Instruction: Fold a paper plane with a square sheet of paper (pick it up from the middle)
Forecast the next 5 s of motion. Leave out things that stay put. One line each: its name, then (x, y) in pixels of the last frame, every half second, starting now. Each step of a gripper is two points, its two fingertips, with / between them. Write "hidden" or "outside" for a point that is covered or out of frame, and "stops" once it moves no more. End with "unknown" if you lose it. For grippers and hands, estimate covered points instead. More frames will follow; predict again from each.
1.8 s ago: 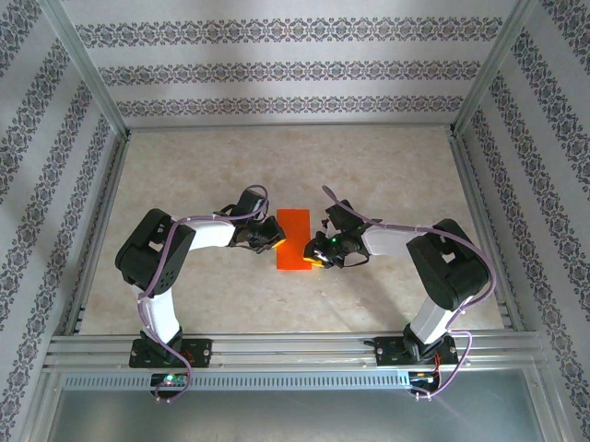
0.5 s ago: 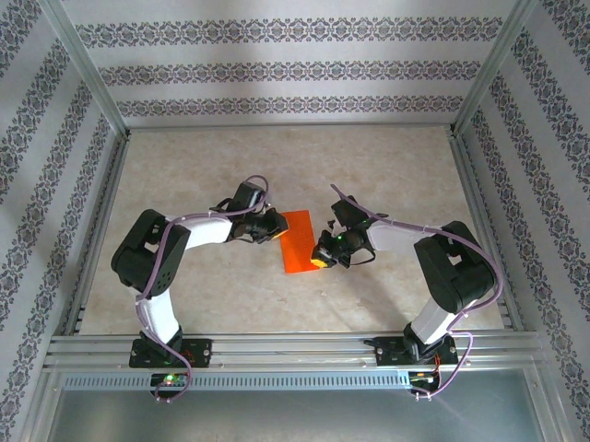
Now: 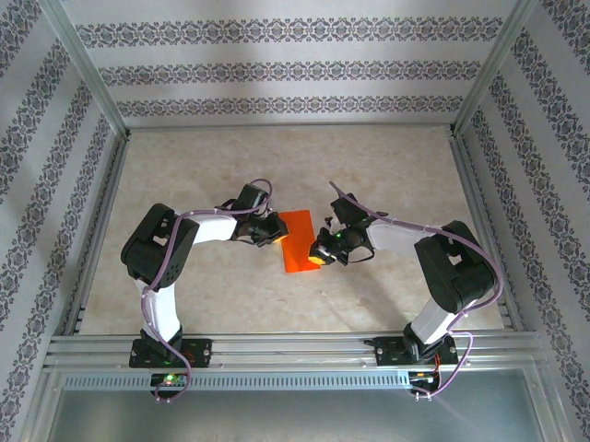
robot's left gripper: (285, 236)/(287, 234) (285, 236)/(287, 234) (285, 236)/(287, 235) (285, 236)/(286, 235) (285, 236)/(286, 235) (285, 236)/(286, 235) (272, 228)/(275, 226) (259, 226)/(261, 224) (264, 229)/(266, 228) (282, 242)/(285, 241) (284, 245)/(284, 245)
robot's right gripper: (310, 259)/(310, 259) (296, 248)/(296, 248) (292, 247)/(292, 247) (290, 247)/(290, 247) (290, 247)/(290, 247) (290, 248)/(290, 248) (289, 249)/(290, 249) (283, 244)/(291, 249) (288, 248)/(290, 249) stops

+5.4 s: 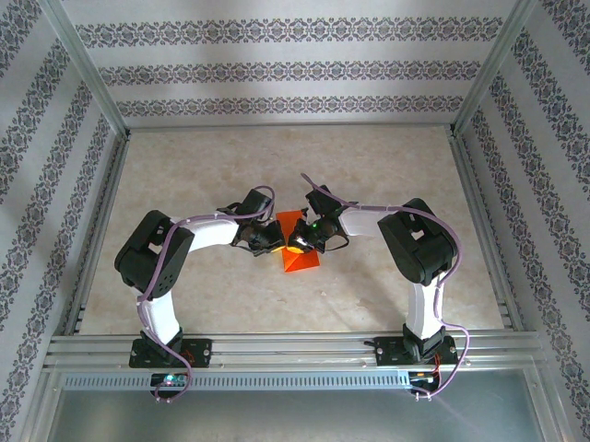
robot's left gripper: (283, 246)/(283, 246) (282, 246)/(282, 246) (281, 246)/(281, 246) (282, 246)/(282, 246) (282, 246)/(282, 246) (282, 246)/(282, 246) (282, 246)/(282, 246) (283, 241)/(284, 241) (293, 252)/(294, 252) (290, 260)/(291, 260) (289, 261)/(290, 260)
robot's right gripper: (289, 249)/(289, 249) (293, 241)/(293, 241) (301, 249)/(301, 249) (300, 244)/(300, 244) (302, 242)/(302, 242) (315, 232)/(315, 232) (299, 246)/(299, 246) stops

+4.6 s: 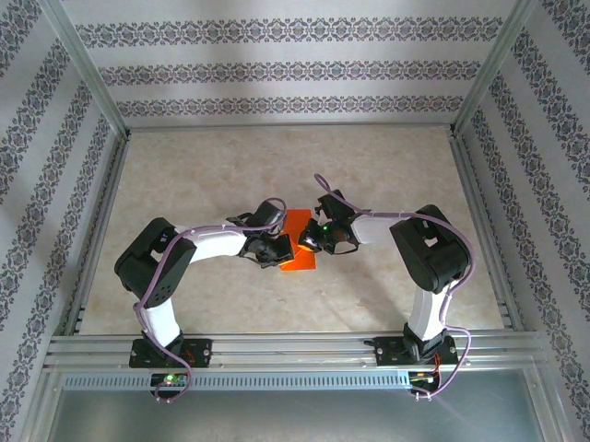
robot's left gripper: (290, 260)/(291, 260) (288, 262)/(289, 262) (275, 274)/(276, 274) (288, 260)/(288, 260) stops
robot's right gripper: (301, 245)/(301, 246) (301, 246)/(301, 246) (300, 246)/(301, 246) (300, 246)/(300, 246) (301, 244)/(301, 244) (295, 253)/(295, 253) (300, 250)/(300, 250) (319, 231)/(319, 231) (301, 237)/(301, 237) (308, 240)/(308, 240) (302, 239)/(302, 239)

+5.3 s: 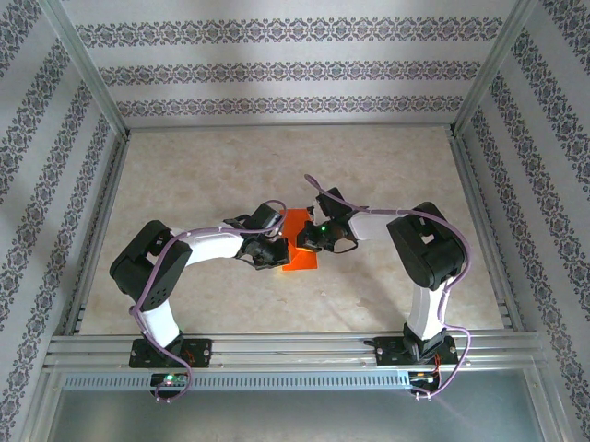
orange folded paper: (299, 239) (297, 239) (297, 239) (297, 239) (297, 239) (297, 239) (297, 239) (296, 239) (293, 228) (289, 203) (285, 199)
robot's left gripper: (286, 264)/(287, 264) (277, 274)/(277, 274) (284, 242)/(287, 242) (290, 235)/(291, 234) (282, 241)/(283, 241) (282, 241)/(283, 241) (283, 241)/(283, 241) (283, 241)/(283, 241) (259, 228)/(271, 223) (263, 228)/(280, 214) (277, 214)/(284, 206)
robot's right gripper: (297, 247)/(297, 247) (297, 246)/(297, 246) (302, 225)/(310, 231) (309, 235)/(318, 242) (306, 241)/(314, 247) (303, 240)/(310, 245) (301, 239)/(306, 244) (296, 241)/(299, 243) (297, 234)/(298, 235) (293, 204)/(293, 204) (288, 200)/(288, 201)

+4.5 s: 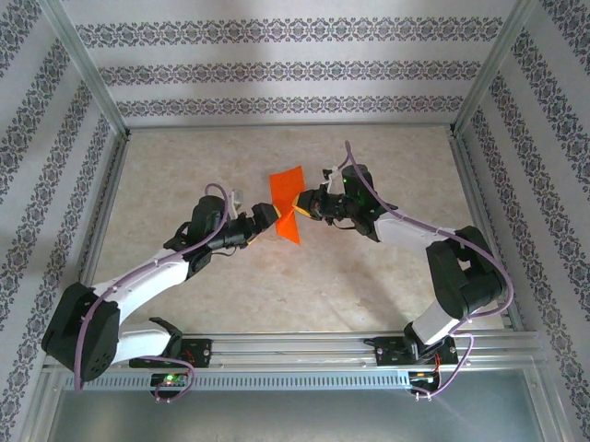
orange folded paper: (289, 203) (285, 199) (279, 194) (260, 182) (244, 201) (247, 215) (251, 218) (251, 219) (253, 220) (276, 232) (290, 238)
robot's left gripper: (262, 229)/(279, 215) (277, 214)/(284, 206) (278, 210)/(279, 209) (263, 201)/(264, 200) (235, 198)/(237, 199) (259, 220)/(266, 224) (242, 211)/(266, 208) (194, 231)/(219, 214) (193, 229)/(217, 211) (207, 225)/(228, 207) (242, 233)/(261, 216)
robot's right gripper: (293, 204)/(294, 205) (288, 200)/(288, 201) (289, 199)/(290, 202) (319, 187)/(328, 200) (345, 184)/(366, 197) (357, 191)/(379, 204) (336, 203)/(356, 217) (257, 220)/(277, 228) (244, 226)/(263, 234) (279, 243)/(297, 247) (288, 230)/(304, 234)

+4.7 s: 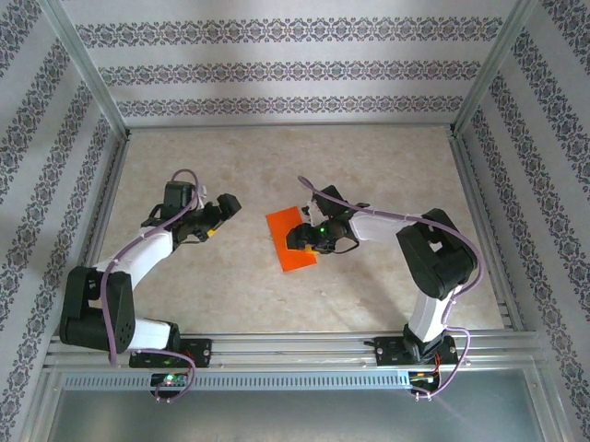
orange folded paper: (290, 239) (290, 238) (290, 237) (290, 237) (290, 236) (290, 236) (291, 233) (293, 230) (294, 227) (294, 227) (289, 230)
robot's left gripper: (220, 225)/(239, 208) (249, 241)/(266, 224) (264, 254)/(275, 242) (274, 262)/(281, 256) (279, 255)/(284, 249) (279, 255)/(284, 251) (280, 252)/(280, 252) (284, 243)/(284, 243) (289, 238)/(289, 237) (288, 238)/(288, 238) (260, 233)/(266, 225)
robot's right gripper: (288, 248)/(305, 250) (290, 232)/(305, 236) (293, 238)/(306, 243) (292, 236)/(304, 243) (293, 236)/(305, 243) (293, 236)/(305, 243) (296, 233)/(310, 238) (300, 238)/(318, 229) (290, 253)/(303, 236) (291, 246)/(297, 237) (292, 251)/(292, 251)

